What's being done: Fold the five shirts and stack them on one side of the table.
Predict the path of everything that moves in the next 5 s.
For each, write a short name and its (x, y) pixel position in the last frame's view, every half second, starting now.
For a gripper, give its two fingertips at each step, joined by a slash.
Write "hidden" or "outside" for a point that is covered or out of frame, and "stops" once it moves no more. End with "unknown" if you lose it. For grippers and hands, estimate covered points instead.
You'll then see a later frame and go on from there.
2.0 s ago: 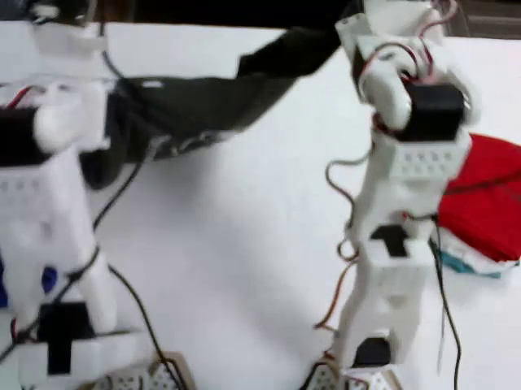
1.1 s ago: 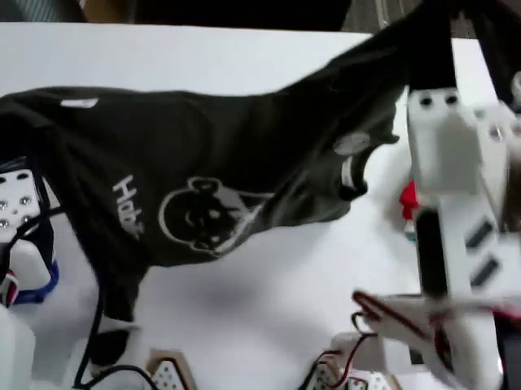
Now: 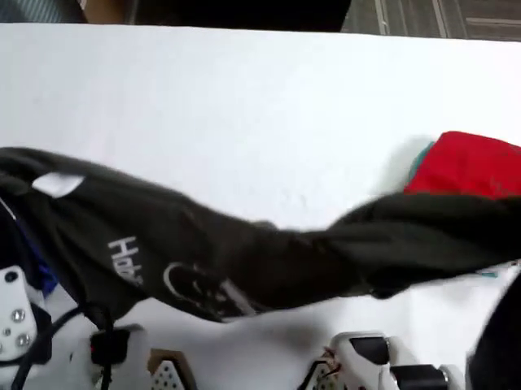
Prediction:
dark green printed T-shirt: (224, 244) (224, 218) (225, 190) (227, 175) (230, 179) (228, 191) stops
left gripper: (0, 182)/(3, 177) (2, 126)/(13, 122) (56, 110)/(65, 108) (98, 112)/(106, 112) (125, 141)/(132, 141) (125, 154)/(132, 153) (125, 158)/(132, 158) stops
right gripper: outside (480, 70)/(501, 65) (369, 60)/(382, 56) (302, 60)/(310, 57) (300, 76)/(309, 73) (279, 116)/(293, 113) (272, 136)/(296, 132) (279, 145)/(311, 138) (295, 166)/(325, 147) (299, 173)/(327, 149) (297, 173)/(324, 149)

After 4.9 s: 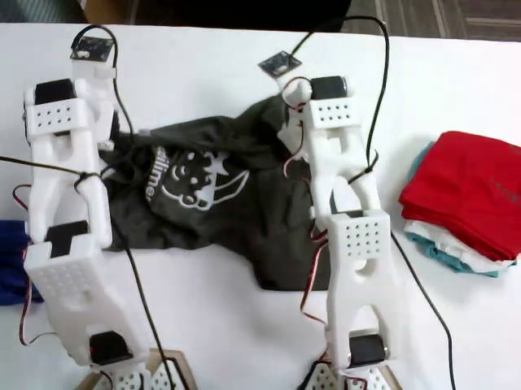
dark green printed T-shirt: (229, 194) (229, 194) (229, 194) (229, 193) (228, 186) (227, 164) (233, 176) (236, 235) (219, 247) (216, 241) (216, 219)
left gripper: (121, 158)/(129, 157) (121, 158)/(129, 157) (121, 158)/(129, 157) (121, 158)/(129, 157) (107, 140)/(114, 139) (70, 106)/(79, 105) (22, 128)/(30, 125) (0, 181)/(6, 176) (0, 187)/(7, 183) (0, 211)/(7, 206) (8, 152)/(20, 149)
right gripper: (297, 172)/(325, 147) (297, 176)/(321, 154) (309, 164)/(319, 154) (309, 149)/(318, 143) (310, 117)/(317, 113) (342, 48)/(353, 44) (425, 58)/(444, 54) (475, 142)/(497, 139) (435, 136)/(458, 131) (434, 140)/(457, 135) (378, 89)/(399, 83)

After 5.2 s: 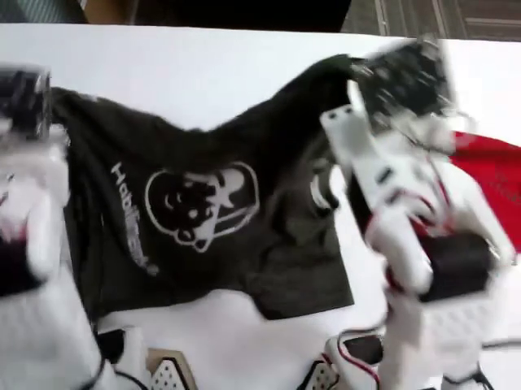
dark green printed T-shirt: (210, 203) (213, 193) (216, 191) (218, 210) (221, 223) (225, 235) (229, 238) (230, 238) (230, 238) (225, 238) (224, 238)
left gripper: (46, 111)/(56, 109) (68, 101)/(76, 100) (86, 106)/(94, 105) (92, 150)/(100, 149) (91, 185)/(98, 184) (95, 229)/(102, 231) (89, 262)/(97, 264) (97, 275)/(105, 278) (90, 270)/(107, 277) (77, 234)/(92, 241) (78, 228)/(90, 231)
right gripper: (338, 74)/(353, 68) (318, 67)/(329, 62) (304, 72)/(313, 68) (305, 104)/(314, 100) (307, 132)/(316, 128) (312, 181)/(321, 176) (315, 222)/(324, 216) (315, 245)/(324, 239) stops

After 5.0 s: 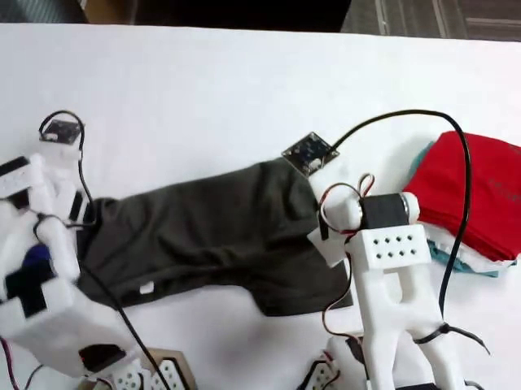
dark green printed T-shirt: (225, 238) (221, 235) (217, 234) (217, 233) (218, 233) (218, 233) (218, 233) (221, 230) (229, 220) (235, 213) (233, 212)
left gripper: (78, 229)/(90, 232) (70, 212)/(82, 215) (56, 201)/(73, 203) (77, 196)/(101, 197) (90, 196)/(116, 201) (91, 197)/(118, 202) (100, 206)/(127, 212) (110, 218)/(128, 222) (128, 204)/(136, 206) (134, 184)/(141, 187) (126, 197)/(134, 200)
right gripper: (314, 246)/(323, 241) (314, 246)/(323, 241) (314, 246)/(323, 241) (317, 266)/(326, 260) (316, 284)/(332, 273) (305, 240)/(327, 224) (292, 201)/(315, 183) (292, 186)/(307, 175) (303, 173)/(310, 167) (305, 171)/(314, 165) (293, 179)/(307, 169)

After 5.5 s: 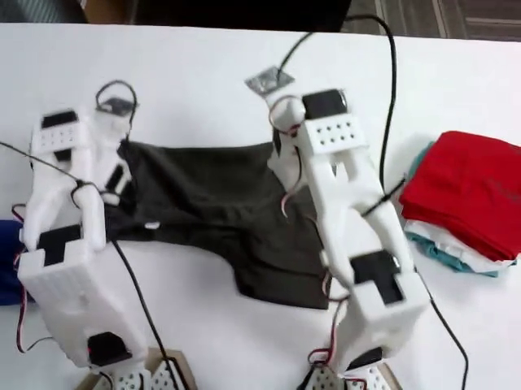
left gripper: (119, 210)/(127, 214) (116, 216)/(124, 220) (104, 219)/(112, 222) (96, 207)/(105, 210) (94, 194)/(103, 197) (94, 194)/(103, 197) (94, 194)/(103, 197) (94, 194)/(103, 197) (94, 194)/(103, 197) (96, 196)/(105, 199) (106, 204)/(118, 207)
right gripper: (281, 187)/(300, 173) (305, 233)/(327, 215) (308, 261)/(332, 242) (292, 256)/(313, 235) (284, 275)/(303, 254) (286, 291)/(304, 272) (287, 290)/(299, 276) (292, 288)/(300, 280) (302, 286)/(311, 278) (317, 287)/(326, 278) (316, 269)/(331, 255)

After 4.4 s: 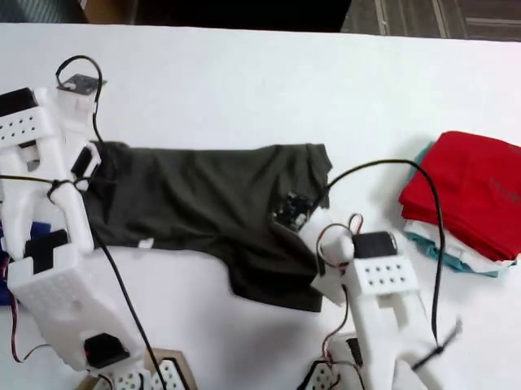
left gripper: (94, 194)/(103, 197) (104, 202)/(116, 206) (113, 210)/(129, 214) (98, 223)/(113, 226) (84, 230)/(99, 232) (74, 213)/(90, 215) (89, 196)/(104, 199) (103, 180)/(117, 182) stops
right gripper: (317, 290)/(326, 283) (316, 272)/(330, 260) (314, 254)/(334, 237) (300, 197)/(321, 180) (297, 186)/(317, 169) (295, 177)/(315, 161) (297, 178)/(316, 163) (299, 180)/(318, 164) (282, 224)/(300, 208) (277, 264)/(295, 246) (274, 278)/(289, 260)

